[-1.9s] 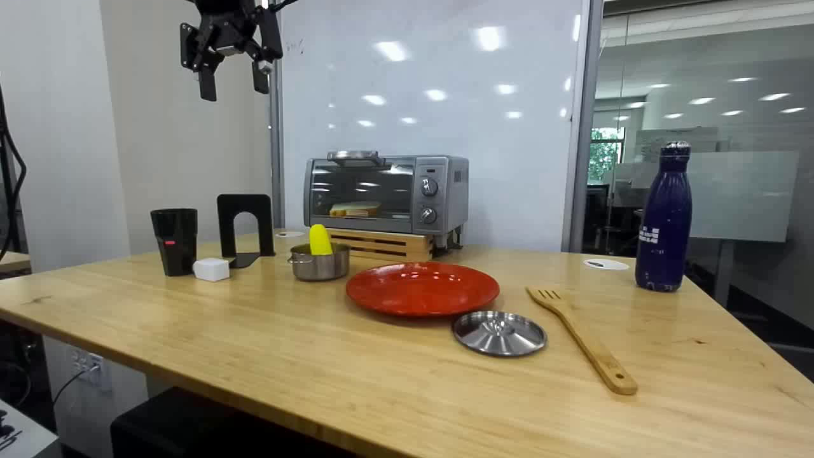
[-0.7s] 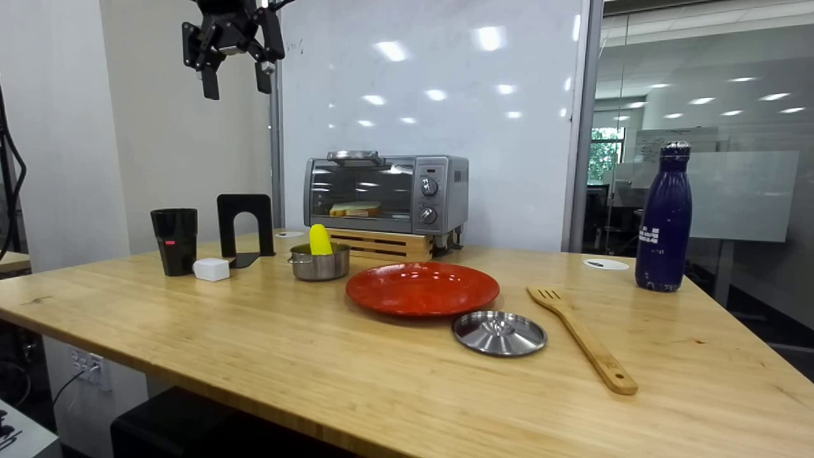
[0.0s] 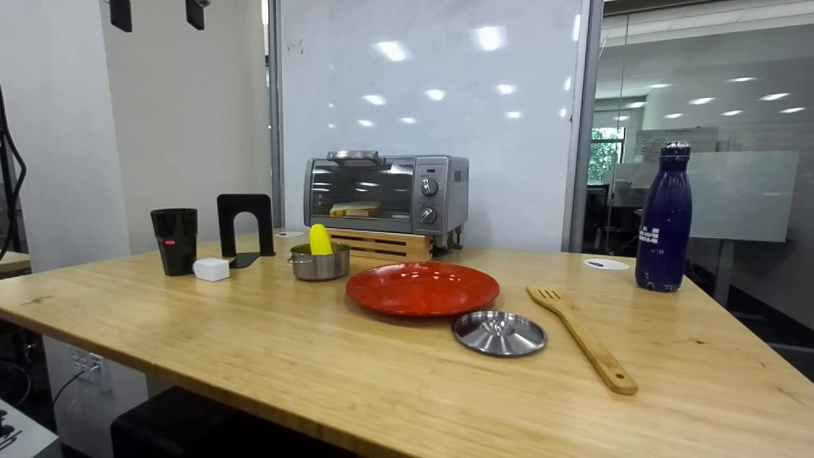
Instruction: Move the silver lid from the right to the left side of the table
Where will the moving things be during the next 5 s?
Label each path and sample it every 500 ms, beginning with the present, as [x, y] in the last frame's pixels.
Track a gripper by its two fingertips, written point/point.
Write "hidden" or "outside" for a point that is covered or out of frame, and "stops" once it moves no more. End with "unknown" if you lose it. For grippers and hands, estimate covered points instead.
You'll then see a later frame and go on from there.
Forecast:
gripper: [197, 28]/[128, 30] [205, 42]/[138, 44] [278, 12]/[204, 18] [401, 11]/[307, 18] [515, 63]/[417, 69] [523, 63]/[425, 70] [536, 161]/[452, 165] [541, 246]/[467, 247] [542, 275]/[468, 274] [543, 277]/[469, 277] [549, 293]/[478, 296]

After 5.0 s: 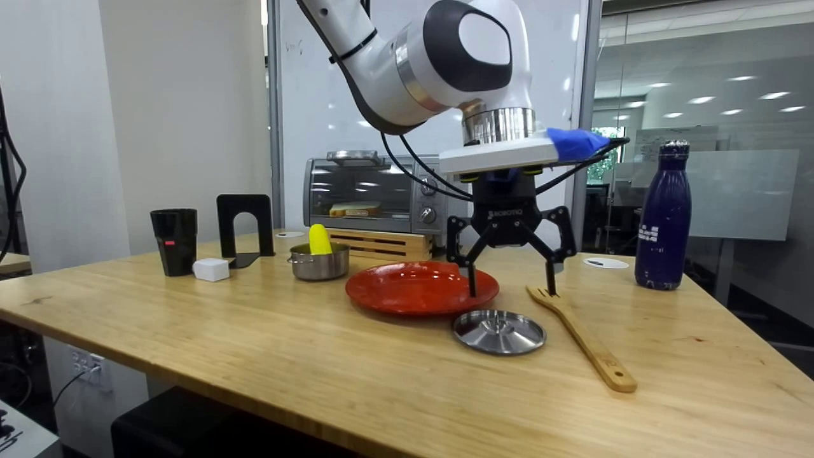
silver lid: [499, 332] [499, 332] [499, 332] [499, 332] [503, 331] [507, 325] [509, 308] [490, 273] [432, 248] [374, 242] [342, 244]
gripper: [549, 293]/[478, 296] [540, 304]/[471, 305] [537, 309]/[470, 310] [540, 321]/[473, 321] [524, 326]/[489, 326] [507, 328]/[505, 328] [509, 322]/[506, 322] [496, 274]/[493, 274] [435, 249]/[432, 249] [373, 244]/[371, 244] [344, 248]/[342, 249]

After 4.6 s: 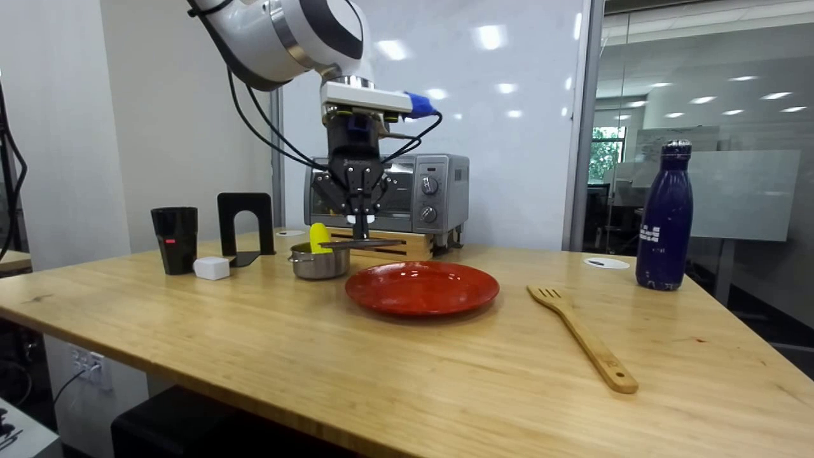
silver lid: [362, 242] [338, 245] [313, 248] [291, 251] [283, 251] [262, 252] [257, 263] [245, 265] [239, 273] [239, 280] [239, 280]
yellow toy corn: [320, 246] [320, 246] [320, 246] [320, 246] [320, 246] [320, 246] [334, 244] stops
gripper: [364, 243]/[362, 244] [339, 250]/[337, 250] [308, 247]/[306, 247] [297, 247]/[295, 248] [291, 248]/[289, 248] [265, 248]/[263, 248] [261, 262]/[260, 263] [242, 258]/[240, 259] [239, 266]/[238, 267] [250, 265]/[234, 269] [251, 232]/[209, 233]

